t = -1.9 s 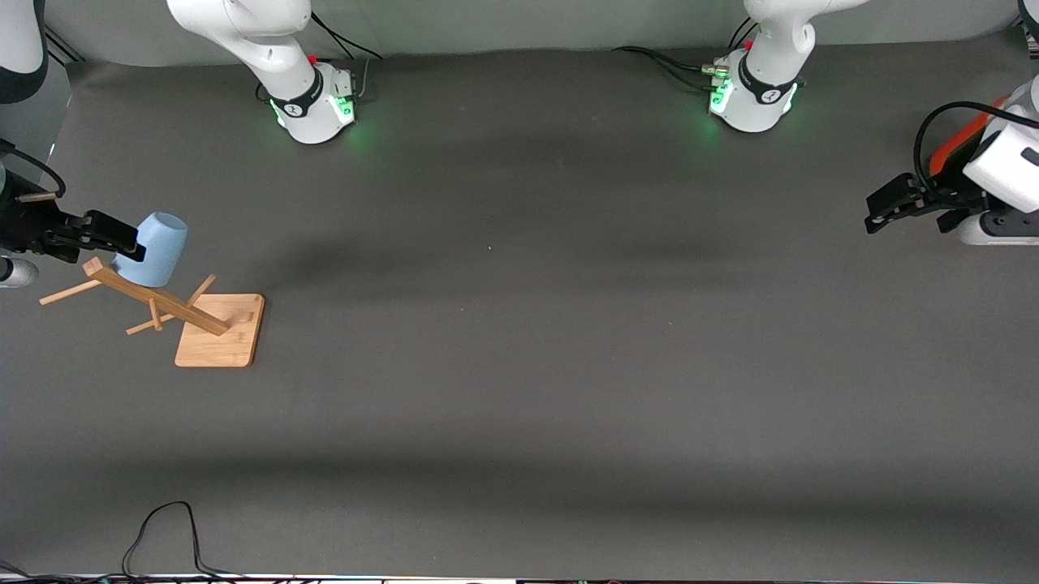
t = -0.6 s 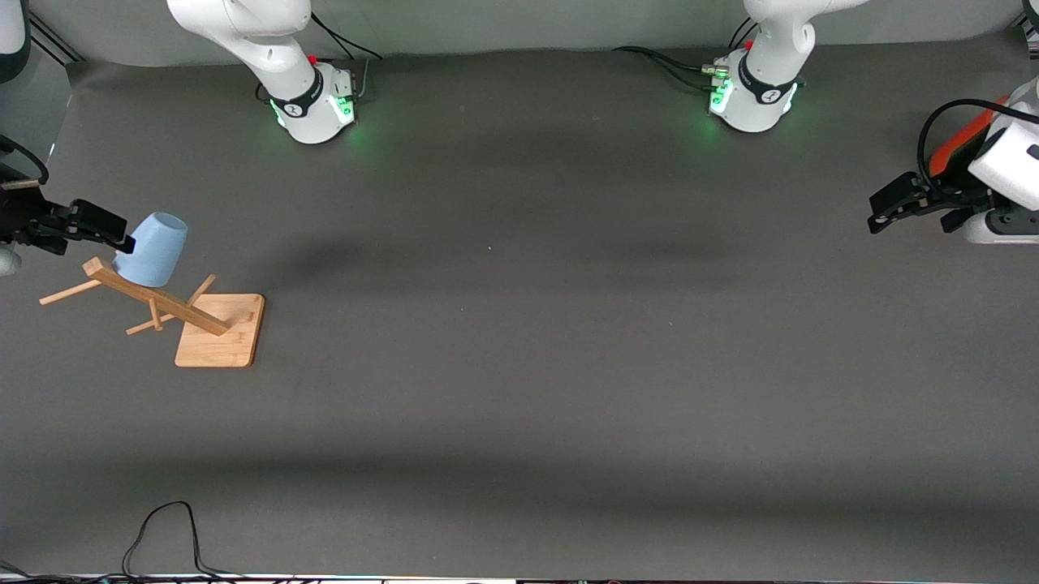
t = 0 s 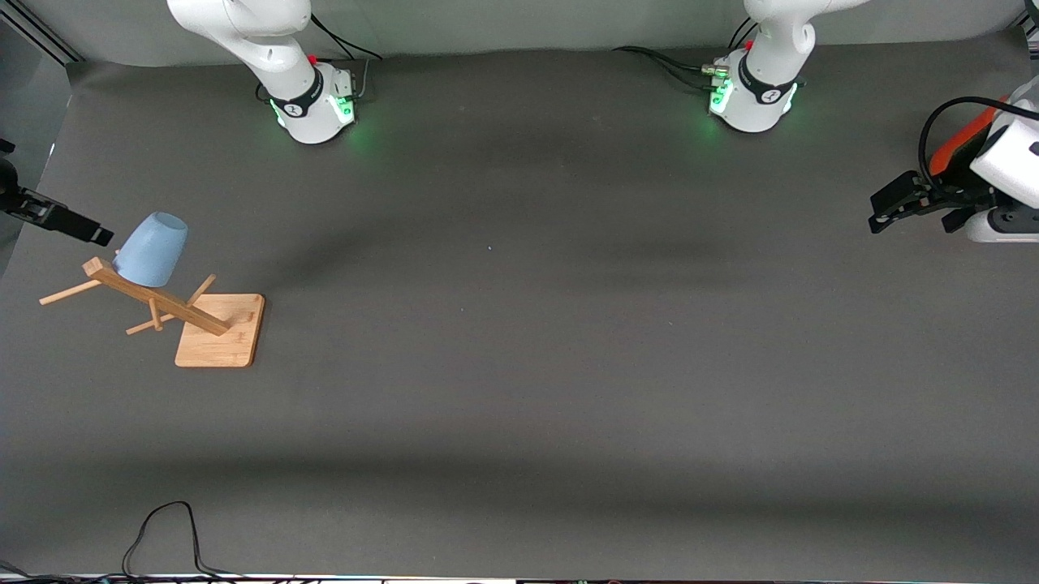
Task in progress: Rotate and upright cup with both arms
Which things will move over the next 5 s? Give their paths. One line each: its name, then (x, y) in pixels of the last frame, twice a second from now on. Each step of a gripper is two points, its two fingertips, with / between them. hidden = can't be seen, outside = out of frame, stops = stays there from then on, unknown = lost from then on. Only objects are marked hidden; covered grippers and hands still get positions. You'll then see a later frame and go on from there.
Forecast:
light blue cup: (153, 248) (153, 248) (153, 248) (153, 248) (164, 235) (176, 220) (209, 198) (349, 206) (472, 226) (530, 254) (539, 261)
robot's right gripper: (56, 218)/(107, 240) (59, 207)/(95, 245) (114, 230)/(143, 264) (137, 239)/(164, 271) (141, 243)/(164, 270) (148, 226)/(172, 253) (202, 190)/(225, 220) (336, 170)/(353, 205) (466, 212)/(475, 249) (522, 242)/(525, 276) (533, 251)/(536, 283)

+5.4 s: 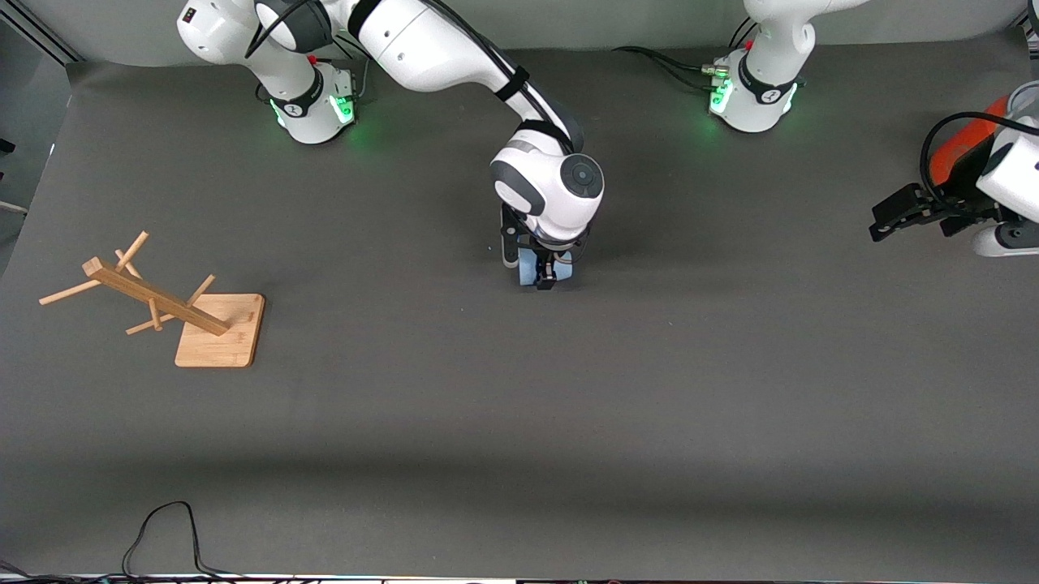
light blue cup: (545, 266) (542, 272) (539, 276) (537, 270) (536, 264) (536, 261) (536, 258) (536, 256) (534, 256) (527, 257) (523, 260)
robot's left gripper: (876, 235)/(942, 230) (847, 233)/(911, 230) (833, 233)/(897, 230) (806, 235)/(869, 233) (718, 237)/(776, 225) (593, 252)/(643, 227) (515, 256)/(558, 238) (501, 247)/(540, 235) (515, 252)/(544, 242) (529, 249)/(538, 246) (539, 255)/(541, 254)
robot's right gripper: (535, 251)/(537, 283) (535, 251)/(537, 289) (529, 237)/(531, 278) (473, 208)/(488, 255) (311, 204)/(347, 251) (155, 215)/(206, 251) (78, 228)/(135, 248) (65, 256)/(126, 262) (80, 256)/(141, 260) stops

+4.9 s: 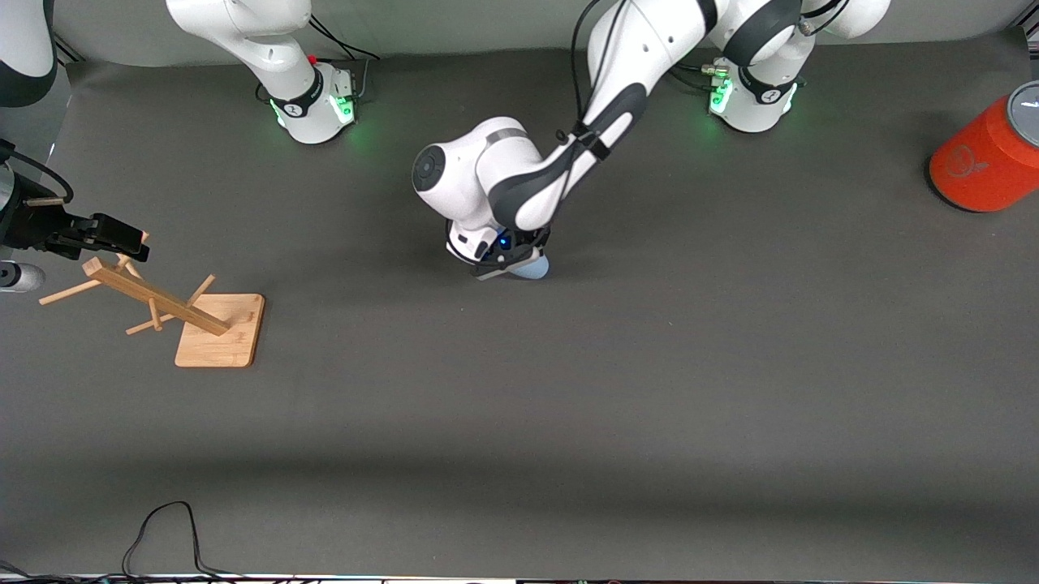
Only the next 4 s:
robot's left gripper: (537, 253)/(539, 252) (546, 270)/(548, 269) (532, 262)/(534, 261) (527, 250)/(529, 248) (518, 255)/(542, 241) (526, 274)/(564, 248) (623, 282)/(673, 255) (793, 253)/(857, 233) (873, 217)/(942, 211)

